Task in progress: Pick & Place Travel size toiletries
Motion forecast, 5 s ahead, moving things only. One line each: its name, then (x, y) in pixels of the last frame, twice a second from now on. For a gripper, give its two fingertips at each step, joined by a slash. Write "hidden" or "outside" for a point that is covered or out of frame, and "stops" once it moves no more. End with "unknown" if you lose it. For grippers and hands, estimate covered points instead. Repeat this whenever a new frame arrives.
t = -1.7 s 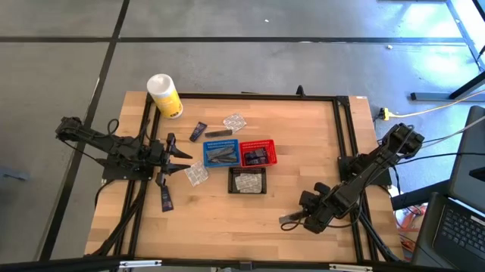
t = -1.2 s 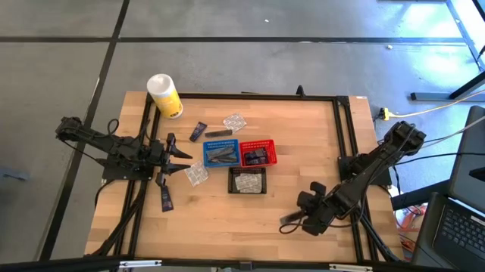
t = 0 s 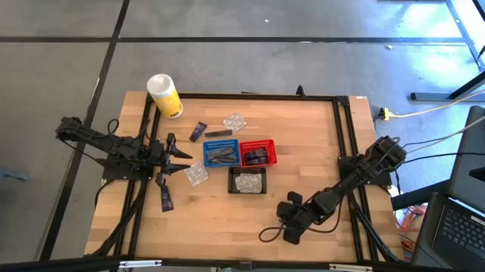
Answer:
robot's left gripper: (192, 158)/(191, 166) (192, 158)/(191, 166) (192, 158)/(191, 166) (192, 158)/(191, 166) (192, 158)/(191, 166) (193, 156)/(192, 164) (193, 155)/(192, 163) (195, 157)/(194, 165) (185, 167)/(184, 179) (157, 187)/(163, 194) (154, 189)/(165, 193)
robot's right gripper: (280, 221)/(280, 221) (283, 217)/(283, 217) (287, 218)/(287, 218) (287, 218)/(287, 218) (287, 218)/(287, 218) (287, 216)/(287, 216) (296, 217)/(296, 216) (308, 214)/(308, 214) (309, 211)/(309, 210) (307, 208)/(307, 207) (310, 202)/(310, 202)

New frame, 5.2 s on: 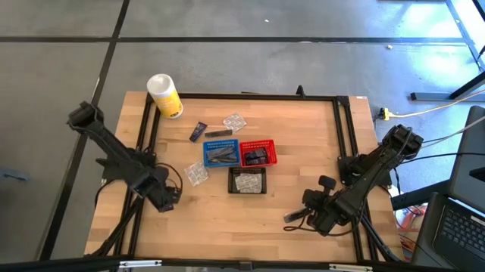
dark toiletry tube: (166, 199) hidden hidden hidden hidden (166, 199) (166, 199) (171, 199) (182, 200) (194, 199) (207, 194)
robot's left gripper: (158, 194)/(169, 197) (161, 192)/(172, 193) (155, 187)/(166, 187) (157, 187)/(167, 187) (159, 189)/(167, 189) (162, 189)/(170, 189) (163, 190)/(170, 190) (164, 190)/(170, 190) (174, 189)/(180, 189) (202, 187)/(205, 190) (218, 181)/(220, 186)
robot's right gripper: (311, 200)/(311, 199) (306, 194)/(306, 193) (305, 193)/(305, 192) (305, 194)/(306, 193) (305, 194)/(306, 193) (305, 194)/(305, 193) (305, 194)/(305, 193) (305, 193)/(305, 193) (304, 194)/(305, 193) (299, 198)/(300, 196) (283, 206)/(283, 205)

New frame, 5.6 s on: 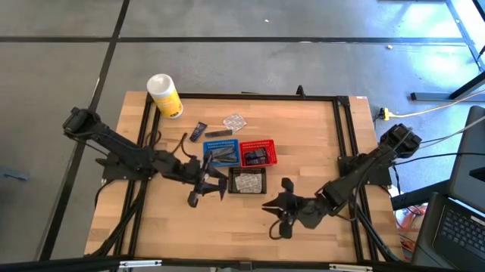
dark toiletry tube: (222, 188) (217, 200) (220, 210) (232, 211) (233, 210) (233, 210) (233, 210) (233, 211) (234, 208) (240, 190) (247, 169)
robot's left gripper: (229, 180)/(227, 188) (215, 198)/(209, 205) (226, 212)/(218, 219) (236, 211)/(228, 217) (237, 209)/(230, 215) (238, 209)/(230, 215) (239, 207)/(230, 215) (244, 205)/(231, 217) (238, 202)/(224, 215) (233, 205)/(219, 217) (234, 205)/(219, 217)
robot's right gripper: (262, 208)/(263, 205) (248, 215)/(247, 209) (242, 220)/(239, 210) (241, 219)/(238, 208) (241, 217)/(239, 211) (240, 213)/(240, 212) (240, 213)/(240, 213) (240, 214)/(240, 214) (242, 214)/(242, 214) (252, 189)/(252, 188) (260, 171)/(260, 171)

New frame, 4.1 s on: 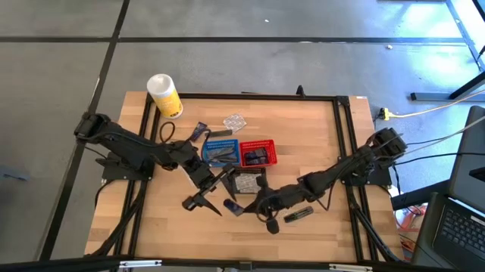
dark toiletry tube: (234, 207) (241, 186) (248, 165) (252, 156) (253, 156) stops
robot's right gripper: (244, 211)/(244, 210) (254, 184)/(254, 184) (261, 167)/(261, 167) (267, 155)/(267, 155) (267, 153)/(267, 153) (268, 155)/(268, 155) (268, 155)/(268, 155) (268, 157)/(268, 154) (267, 157)/(268, 151) (256, 155)/(256, 148) (266, 168)/(266, 167)

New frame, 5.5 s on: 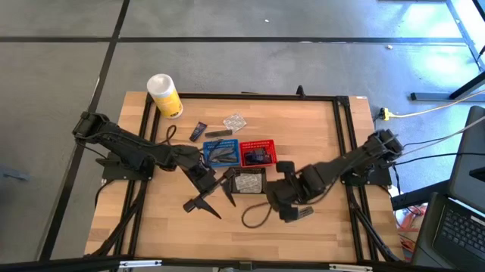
robot's left gripper: (235, 206)/(222, 218) (232, 206)/(222, 218) (215, 209)/(210, 223) (198, 189)/(202, 200) (197, 175)/(206, 182) (202, 176)/(211, 182) (202, 174)/(210, 179) (202, 174)/(208, 178) (202, 176)/(206, 178) (201, 179)/(201, 179) (196, 175)/(196, 175)
robot's right gripper: (277, 192)/(277, 192) (283, 203)/(283, 203) (283, 204)/(283, 204) (276, 201)/(276, 201) (291, 183)/(291, 182) stops

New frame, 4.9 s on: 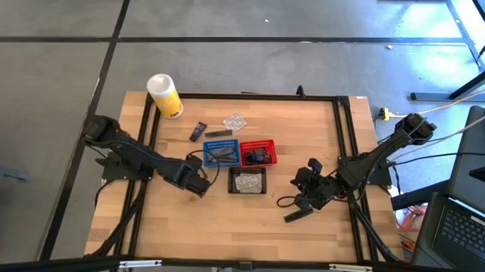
robot's left gripper: (194, 177)/(194, 177) (215, 176)/(215, 177) (235, 183)/(235, 183) (242, 190)/(242, 190) (244, 186)/(244, 186) (243, 186)/(243, 186) (243, 185)/(243, 185) (245, 177)/(242, 180) (245, 184)/(242, 187) (239, 158)/(238, 163) (223, 139)/(225, 144)

